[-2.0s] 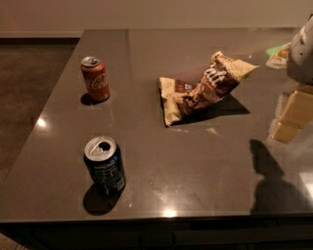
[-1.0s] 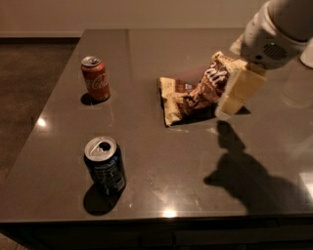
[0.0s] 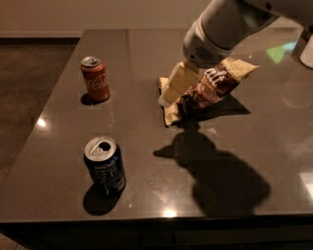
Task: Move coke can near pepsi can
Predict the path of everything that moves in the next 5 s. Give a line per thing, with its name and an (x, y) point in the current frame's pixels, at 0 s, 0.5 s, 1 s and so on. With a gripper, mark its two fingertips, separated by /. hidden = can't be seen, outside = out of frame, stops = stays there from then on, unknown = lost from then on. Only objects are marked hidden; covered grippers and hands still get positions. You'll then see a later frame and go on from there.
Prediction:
robot gripper: (163, 103)/(188, 45) (135, 97)/(162, 44) (124, 96)/(150, 45) (120, 98)/(145, 48) (114, 99)/(138, 51) (106, 94)/(131, 50) (99, 91)/(124, 50) (90, 93)/(115, 53) (83, 91)/(108, 53) (82, 84)/(99, 60) (84, 80)/(94, 67)

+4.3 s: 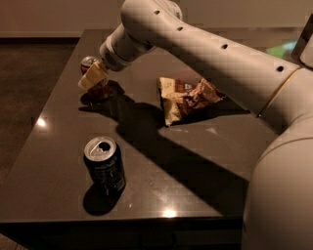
red coke can: (95, 79) (95, 76) (101, 77) (109, 80) (117, 83) (126, 91) (135, 99) (141, 108) (143, 118) (145, 129) (146, 139)
robot gripper: (82, 85)/(101, 58) (83, 81)/(96, 65) (90, 82)/(100, 68) (100, 85)/(109, 71) (109, 89)/(117, 73) (120, 98)/(125, 80) (130, 107)/(134, 88) (138, 117)/(139, 96) (141, 129)/(141, 106) (143, 141)/(142, 116) (144, 153)/(142, 126)

